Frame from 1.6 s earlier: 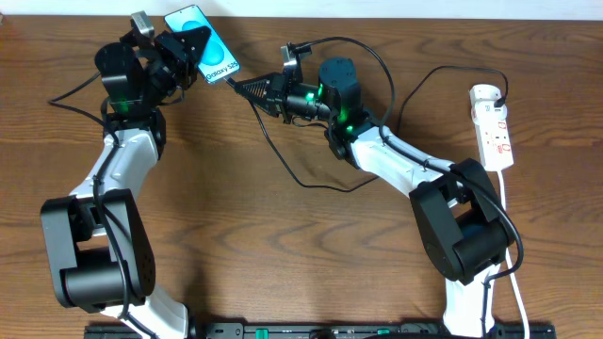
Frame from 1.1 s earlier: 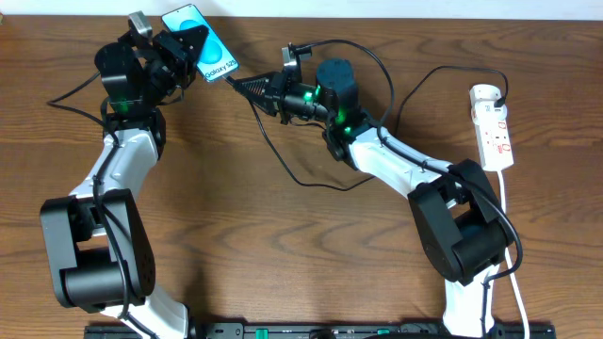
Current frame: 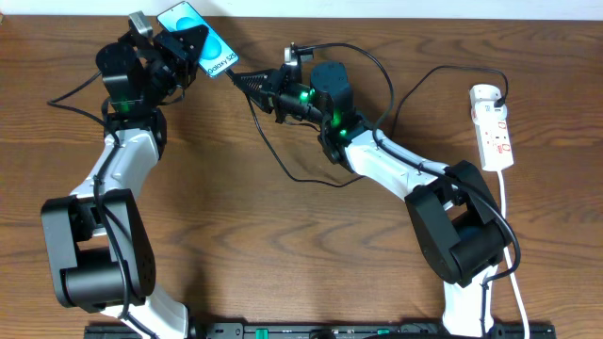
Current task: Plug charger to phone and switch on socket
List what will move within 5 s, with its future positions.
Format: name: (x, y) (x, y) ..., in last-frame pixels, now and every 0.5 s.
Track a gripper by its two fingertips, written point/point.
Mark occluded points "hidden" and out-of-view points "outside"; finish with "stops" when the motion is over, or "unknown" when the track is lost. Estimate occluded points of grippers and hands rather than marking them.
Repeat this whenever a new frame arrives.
blue Galaxy phone: (198, 40) (200, 40) (201, 40) (203, 40) (213, 44) (216, 47) (213, 51) (197, 55) (191, 59) (196, 62) (198, 65)
black charger cable: (368, 173) (369, 174) (369, 174) (369, 174) (370, 176) (371, 177) (371, 176) (366, 174) (360, 172) stops
robot's left gripper: (206, 29)/(206, 28) (212, 32)/(212, 31) (213, 33)/(213, 32) (215, 35)/(215, 34) (225, 39)/(225, 38) (230, 43)/(230, 42) (232, 47)/(232, 46) (199, 48)/(199, 48) (206, 56)/(206, 56) (210, 62)/(210, 61) (211, 63)/(211, 63)
robot's right gripper: (237, 79)/(237, 79) (239, 80)/(239, 80) (238, 80)/(238, 80) (238, 81)/(239, 81) (239, 78)/(239, 78) (240, 73)/(241, 78) (237, 62)/(247, 84) (235, 70)/(248, 92) (238, 107)/(252, 121) (240, 122)/(250, 130) (242, 126)/(253, 133)

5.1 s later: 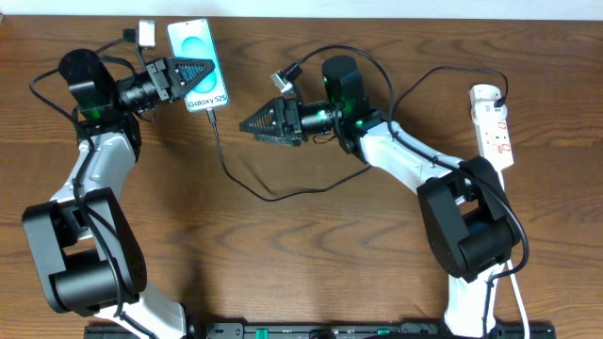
blue Galaxy phone: (198, 65) (200, 92) (202, 119) (197, 145) (188, 165) (186, 163) (194, 155) (199, 153) (197, 155) stops
black charger cable: (356, 174) (363, 181) (369, 188) (372, 192) (372, 197) (372, 198) (375, 197) stops
robot's left gripper: (211, 64)/(211, 64) (211, 84)/(212, 83) (213, 119)/(213, 118) (204, 147)/(205, 146) (191, 166)/(192, 165) (191, 159)/(192, 158) (201, 155)/(202, 154) (206, 154)/(207, 154) (205, 157)/(206, 156) (201, 158)/(202, 157) (199, 157)/(200, 156)
robot's right gripper: (245, 127)/(257, 136) (264, 134)/(284, 146) (285, 137)/(309, 148) (299, 146)/(329, 155) (302, 145)/(334, 152) stops

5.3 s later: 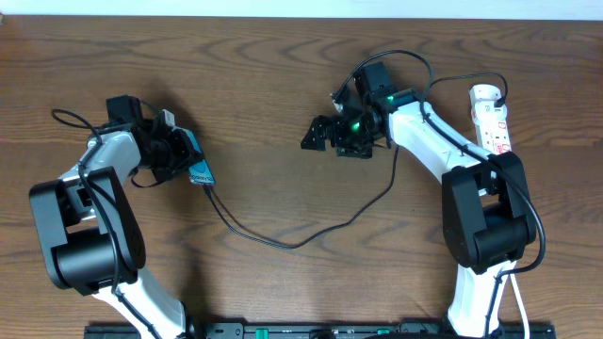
blue Galaxy phone: (194, 156) (195, 156) (198, 156) (203, 156) (208, 155) stops
black charger cable: (377, 198) (377, 198) (381, 198) (386, 198) (391, 197) stops
robot's left gripper: (199, 157)/(200, 156) (199, 157)/(200, 156) (197, 159)/(202, 155) (196, 163)/(206, 156) (197, 167)/(207, 159) (182, 163)/(205, 147) (167, 139)/(198, 124) stops
robot's right gripper: (304, 145)/(336, 152) (304, 145)/(336, 151) (304, 145)/(336, 151) (304, 145)/(337, 152) (304, 145)/(337, 152) (305, 146)/(337, 153) (351, 113)/(388, 122) (479, 101)/(522, 127) (474, 109)/(516, 128) (476, 104)/(517, 118) (481, 97)/(523, 109)

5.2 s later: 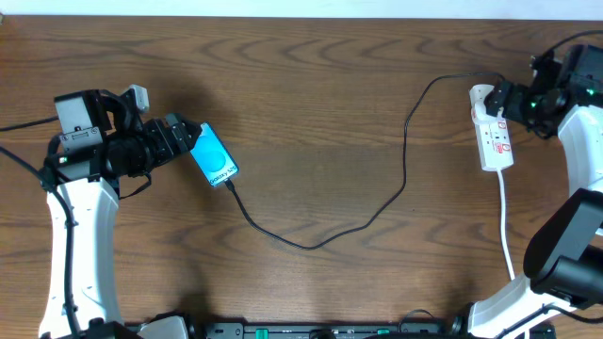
robot's right gripper: (489, 101)/(530, 114) (479, 106)/(516, 119) (476, 108)/(512, 121) (476, 108)/(512, 121) (476, 107)/(512, 121) (469, 112)/(503, 126) (467, 109)/(501, 124) (464, 104)/(499, 120) stops

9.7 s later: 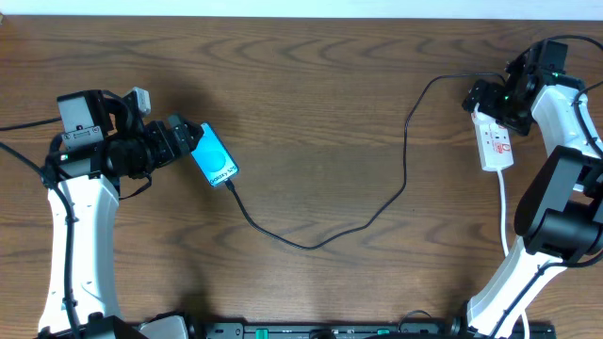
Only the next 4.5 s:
robot's right gripper: (465, 103)/(502, 120) (465, 103)/(502, 120) (463, 105)/(500, 122) (462, 104)/(499, 121) (462, 103)/(499, 121) (462, 102)/(498, 121) (462, 101)/(498, 119) (462, 102)/(499, 120) (472, 88)/(515, 106) (494, 86)/(544, 106)

